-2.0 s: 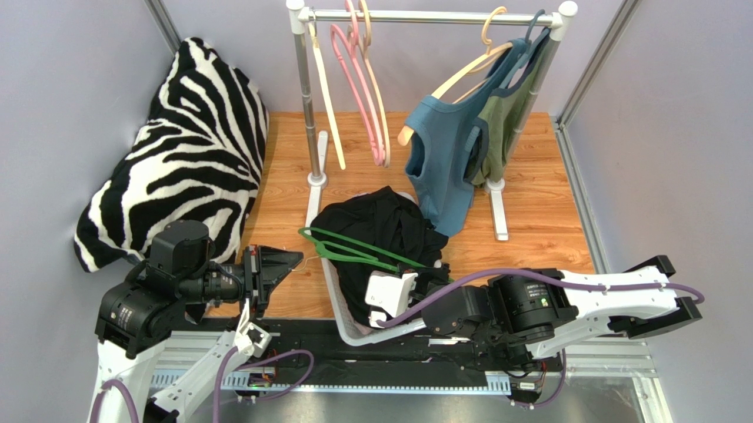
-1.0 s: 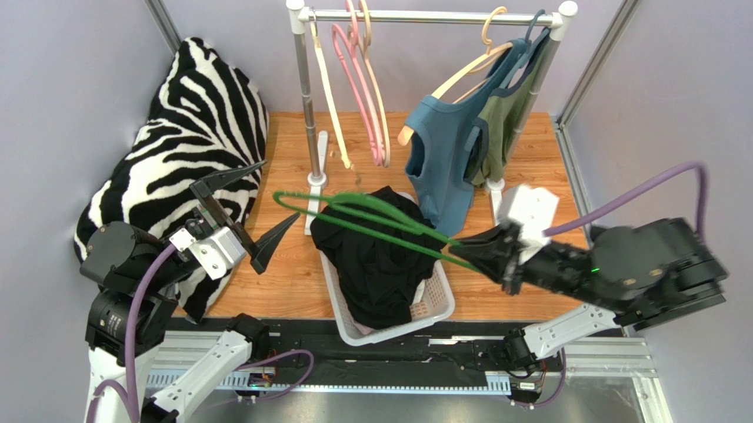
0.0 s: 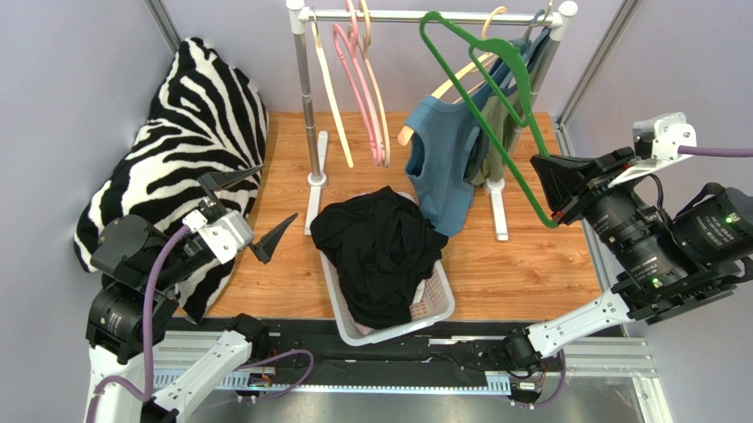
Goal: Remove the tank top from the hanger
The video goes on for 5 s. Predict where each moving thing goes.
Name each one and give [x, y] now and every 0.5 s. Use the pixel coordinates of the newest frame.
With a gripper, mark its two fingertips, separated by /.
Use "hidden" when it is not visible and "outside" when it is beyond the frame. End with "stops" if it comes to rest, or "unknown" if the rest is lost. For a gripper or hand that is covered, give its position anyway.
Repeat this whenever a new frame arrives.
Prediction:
green hanger: [494, 103] [444, 138] [445, 148] [463, 137] [470, 122] [423, 104] [374, 108] [375, 94] [428, 123] [392, 111] [375, 96]
robot's left gripper: [267, 166]/[298, 211] [273, 170]/[302, 215] [275, 173]/[303, 218] [275, 174]/[303, 220] [278, 175]/[305, 221] [278, 176]/[305, 222] [268, 183]/[298, 230] [262, 189]/[293, 236] [266, 190]/[295, 237] stops
robot's right gripper: [533, 158]/[533, 158] [472, 200]/[472, 200] [494, 195]/[494, 195] [496, 193]/[496, 193] [500, 169]/[500, 169] [430, 154]/[430, 154] [386, 151]/[386, 151] [391, 123]/[391, 123] [442, 156]/[442, 156] [404, 141]/[404, 141] [385, 121]/[385, 121]

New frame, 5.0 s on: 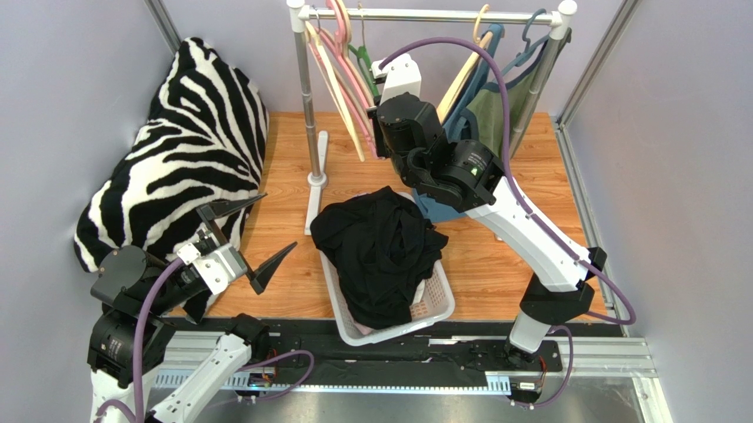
green hanger: [375, 96] [375, 89] [373, 92] [370, 92] [362, 94] [362, 90] [356, 89] [356, 89] [357, 88] [358, 82] [356, 82]
robot's right gripper: [385, 121]/[385, 121] [390, 113]/[390, 113] [381, 110]/[381, 110] [381, 125]/[413, 120] [403, 107]/[448, 106] [393, 108]/[437, 105] [423, 121]/[468, 117] [458, 134]/[505, 130] [448, 157]/[486, 151] [449, 156]/[459, 154] [426, 142]/[454, 138]

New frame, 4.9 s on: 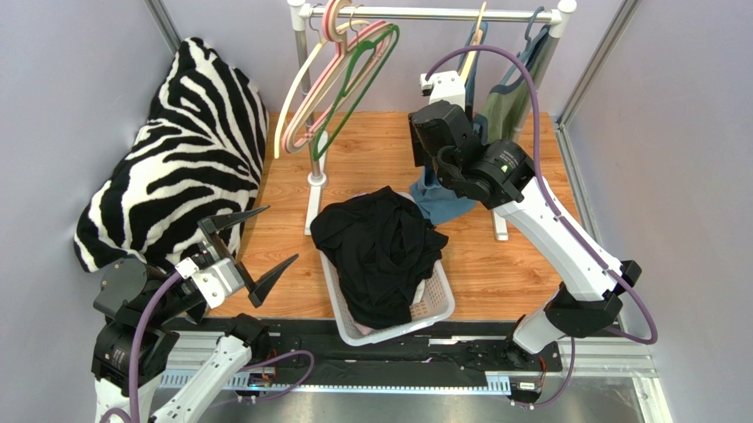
blue tank top: [452, 147] [453, 148] [451, 148] [446, 148] [441, 148] [436, 147] [426, 139] [433, 143] [455, 160] [455, 161] [411, 200]
wide cream hanger: [466, 80] [464, 80] [460, 80] [453, 82] [449, 84] [439, 80] [438, 78] [451, 82] [470, 100] [485, 89] [421, 122]
robot's right gripper: [427, 142]/[454, 138] [439, 130]/[454, 129] [459, 130]/[467, 129] [454, 107]/[461, 104] [449, 127]/[456, 125] [437, 109]/[444, 107] [435, 101]/[442, 99] [455, 114]/[461, 112] [488, 172]/[494, 167] [579, 171]/[583, 159] [491, 181]/[494, 172]

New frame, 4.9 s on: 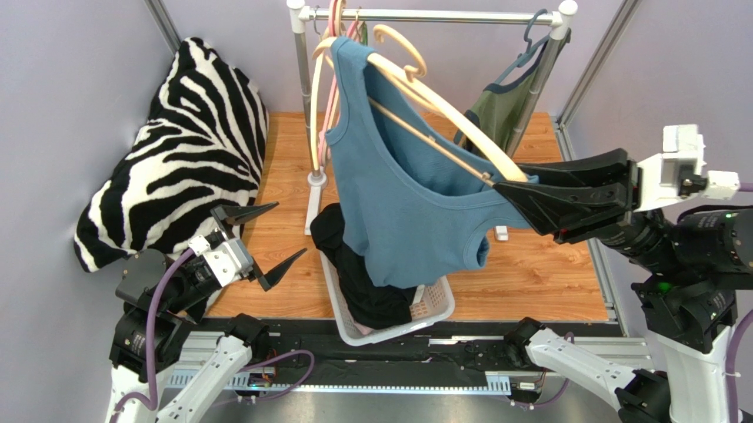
green hanger: [362, 92] [361, 92] [361, 92] [363, 92] [364, 92] [365, 92] [367, 93] [371, 94] [374, 94] stops
blue tank top: [412, 193] [406, 260] [397, 275] [390, 280] [388, 280] [387, 270] [386, 261] [390, 259] [396, 259] [374, 275] [369, 279]
wide cream hanger: [424, 112] [400, 211] [382, 242] [364, 249] [359, 249] [362, 236] [365, 224] [365, 222] [361, 232] [360, 230] [368, 235]
robot's left gripper: [280, 203]/[307, 245] [271, 207]/[298, 256] [307, 214]/[317, 264] [314, 227]/[320, 276] [322, 244]/[323, 251] [314, 231]/[316, 238] [312, 228]/[314, 234] [310, 227]/[312, 232] [306, 238]/[308, 244] [307, 238]/[308, 244] [317, 231]/[318, 237]
robot's right gripper: [497, 176]/[500, 166] [461, 240]/[462, 232] [440, 264]/[439, 256] [422, 251]/[420, 244] [416, 253]/[414, 246] [425, 222]/[446, 185] [438, 229]/[457, 208] [446, 225]/[446, 225] [467, 202]/[467, 202] [436, 229]/[455, 214] [465, 254]/[490, 214]

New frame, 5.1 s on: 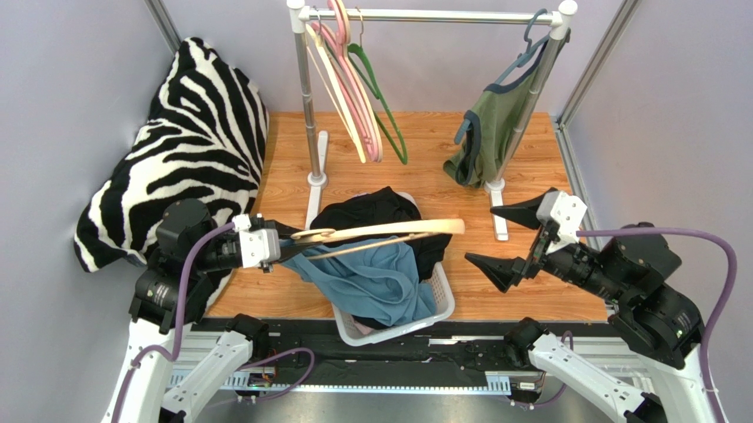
blue tank top: [369, 280] [368, 281] [368, 281] [368, 281] [368, 277] [373, 273] stops
wide cream hanger: [369, 236] [367, 268] [367, 267] [367, 267] [379, 252] [398, 240] [406, 235] [412, 233] [433, 239] [485, 241] [491, 171]
robot's left gripper: [322, 235]/[323, 241] [331, 256]/[331, 262] [330, 259]/[329, 265] [332, 256]/[332, 262] [325, 213]/[332, 259] [291, 207]/[314, 247] [322, 217]/[343, 245] [340, 221]/[340, 221] [318, 192]/[318, 192] [355, 177]/[355, 177] [358, 207]/[362, 214]
robot's right gripper: [464, 252]/[487, 210] [417, 257]/[426, 212] [428, 276]/[432, 230] [419, 277]/[421, 256] [429, 266]/[430, 260] [464, 264]/[466, 258] [461, 259]/[464, 253] [454, 254]/[456, 249] [496, 270]/[499, 264] [586, 292]/[589, 285] [533, 202]/[538, 199]

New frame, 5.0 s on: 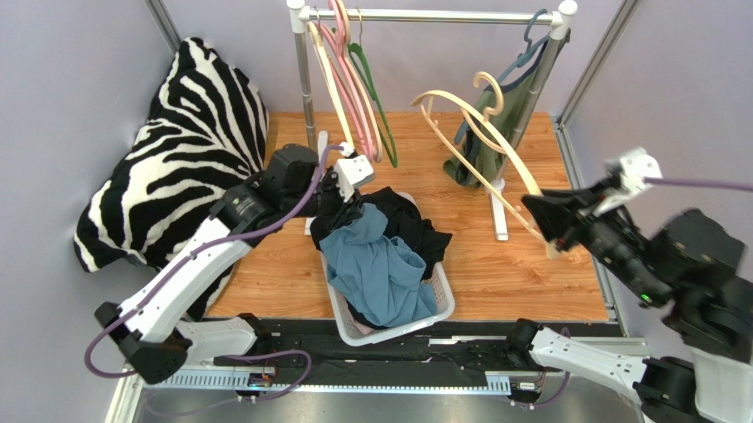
green hanger: [374, 94] [374, 94] [373, 94] [373, 93] [373, 93] [370, 95] [364, 93] [359, 90] stops
wide cream hanger: [492, 165] [464, 113] [419, 83] [405, 81] [393, 82] [387, 85] [388, 86] [384, 87] [374, 85] [379, 85] [371, 82]
robot's left gripper: [357, 206]/[362, 215] [335, 200]/[351, 235] [290, 195]/[312, 228] [290, 203]/[311, 230] [297, 190]/[319, 216] [305, 178]/[328, 203] stops
robot's right gripper: [525, 196]/[531, 193] [489, 144]/[495, 142] [429, 98]/[436, 96] [421, 86]/[428, 85] [403, 107]/[409, 106] [380, 129]/[418, 123] [459, 141]/[498, 129] [483, 102]/[518, 111] [470, 98]/[511, 114] [478, 108]/[508, 118] [512, 110]/[548, 122]

